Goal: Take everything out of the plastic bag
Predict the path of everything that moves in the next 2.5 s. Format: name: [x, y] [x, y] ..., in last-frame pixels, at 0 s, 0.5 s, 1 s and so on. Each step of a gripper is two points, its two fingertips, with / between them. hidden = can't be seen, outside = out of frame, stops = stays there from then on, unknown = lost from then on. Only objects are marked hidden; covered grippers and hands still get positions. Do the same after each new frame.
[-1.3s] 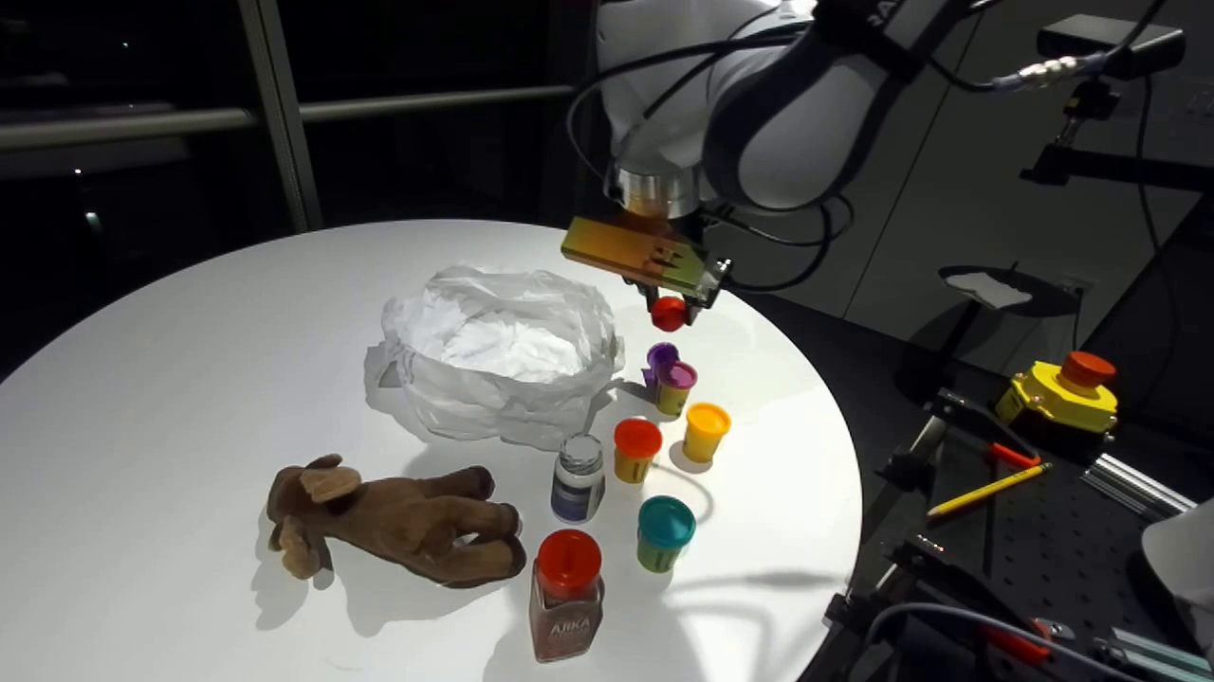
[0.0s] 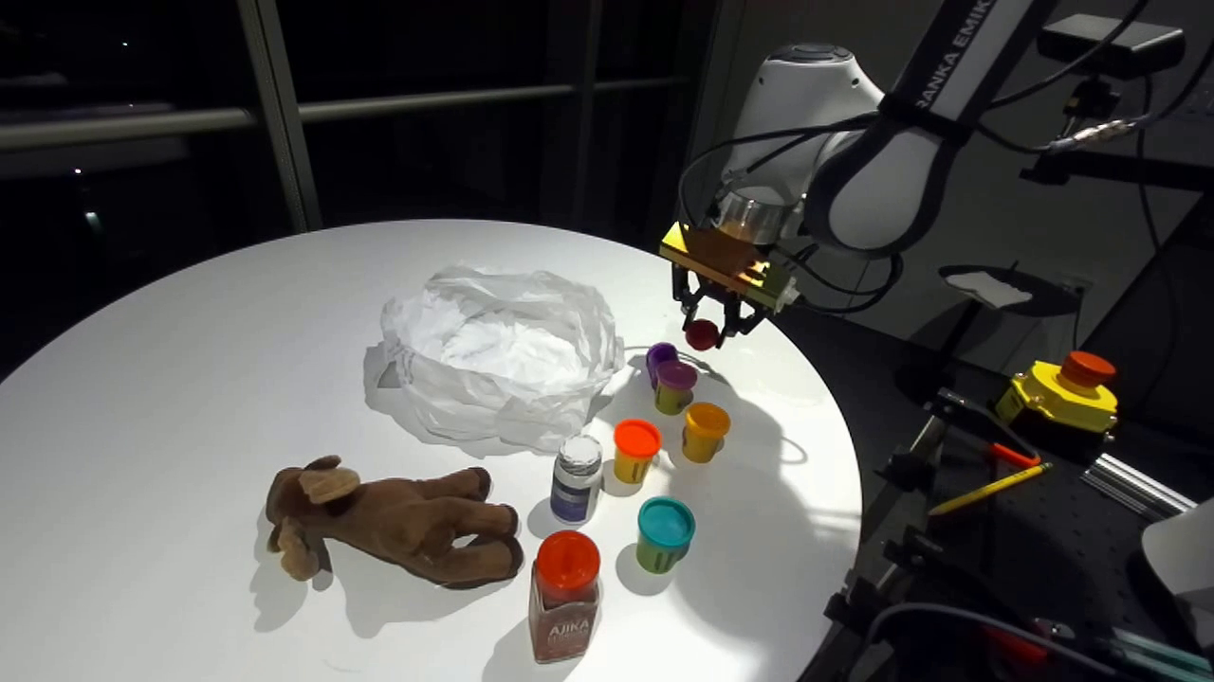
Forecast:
small red ball: [702, 333] [691, 310] [672, 325] stops
gripper: [717, 344]/[688, 329] [705, 321]/[679, 307] [695, 315]/[652, 292] [696, 304]/[644, 281] [731, 301]/[666, 292] [764, 240]/[694, 253]

